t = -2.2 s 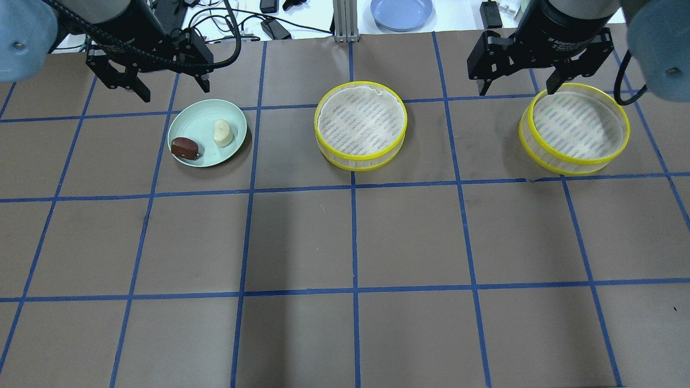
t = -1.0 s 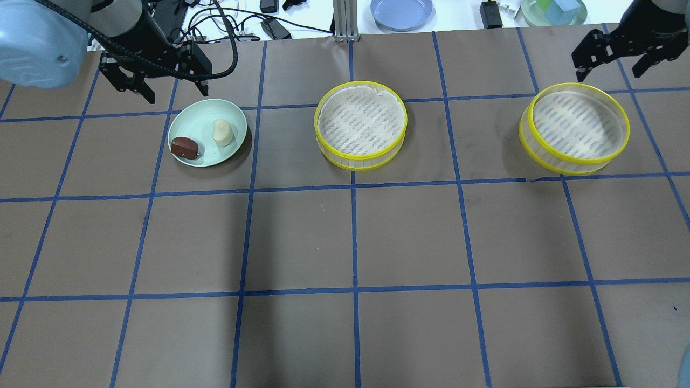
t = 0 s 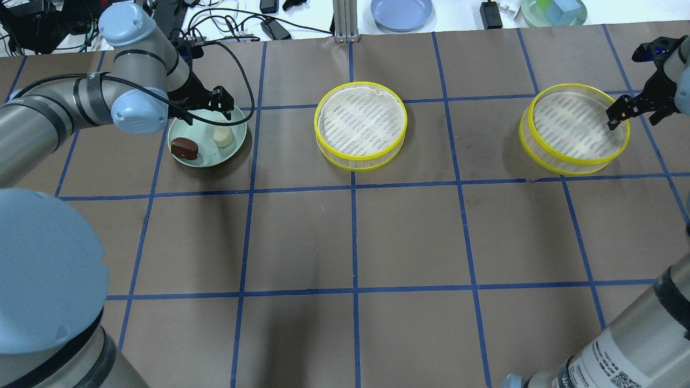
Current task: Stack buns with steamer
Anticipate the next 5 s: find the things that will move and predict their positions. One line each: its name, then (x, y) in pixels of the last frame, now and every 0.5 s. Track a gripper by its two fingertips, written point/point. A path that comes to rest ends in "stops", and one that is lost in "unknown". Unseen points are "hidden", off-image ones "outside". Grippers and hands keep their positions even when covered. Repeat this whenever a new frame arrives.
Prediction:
white bun: (223, 133) (220, 128) (217, 116) (252, 90) (296, 93) (333, 104) (343, 102) (353, 98) (353, 113) hidden hidden
yellow-rimmed steamer basket: (575, 129) (576, 129) (579, 128) (582, 114) (570, 105) (540, 100) (486, 98) (451, 99) (410, 100) (375, 103) (369, 105)
robot's left gripper: (194, 124)/(229, 120) (208, 134)/(232, 131) (213, 113)/(219, 112) (248, 94)/(252, 92) (319, 99)/(321, 97) (341, 117)/(351, 109) (328, 115)/(358, 92) (297, 100)/(329, 80) (214, 88)/(250, 75) (161, 113)/(199, 111) (167, 144)/(202, 144)
robot's right gripper: (611, 126)/(649, 122) (613, 127)/(639, 124) (625, 119)/(628, 119) (638, 101)/(642, 100) (622, 94)/(626, 94) (586, 94)/(590, 94) (539, 95)/(544, 96) (508, 98)/(512, 99) (465, 102)/(469, 102) (425, 108)/(429, 108) (416, 111)/(420, 112)

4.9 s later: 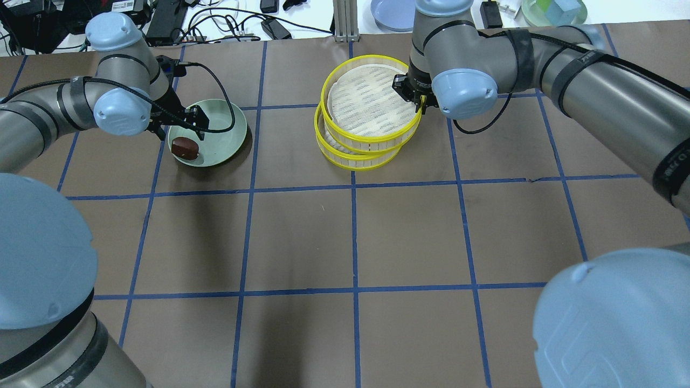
brown bun: (184, 148) (187, 150) (186, 136) (184, 120) (218, 111) (268, 106) (319, 100) (328, 109) (332, 120) stops
robot's left gripper: (164, 138)/(200, 138) (174, 149)/(200, 148) (181, 139)/(187, 139) (177, 120)/(183, 119) (192, 102)/(197, 101) (252, 88)/(256, 85) (314, 96)/(318, 93) (326, 103)/(336, 94) (315, 107)/(346, 79) (265, 86)/(302, 66) (165, 83)/(211, 75)
robot's right gripper: (419, 110)/(423, 110) (407, 116)/(410, 117) (404, 120)/(408, 121) (394, 124)/(418, 129) (402, 101)/(445, 106) (462, 88)/(520, 82) (483, 108)/(547, 94) (479, 100)/(539, 88) (485, 118)/(544, 108) (486, 121)/(547, 116) (487, 118)/(548, 115)

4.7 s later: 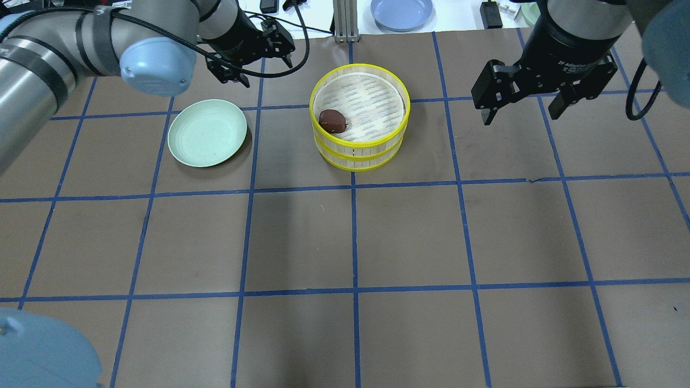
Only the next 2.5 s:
robot's left gripper: (220, 82)/(261, 68) (134, 83)/(183, 77) (99, 85)/(153, 83) (99, 83)/(153, 79) (116, 91)/(168, 85) (119, 93)/(171, 87)

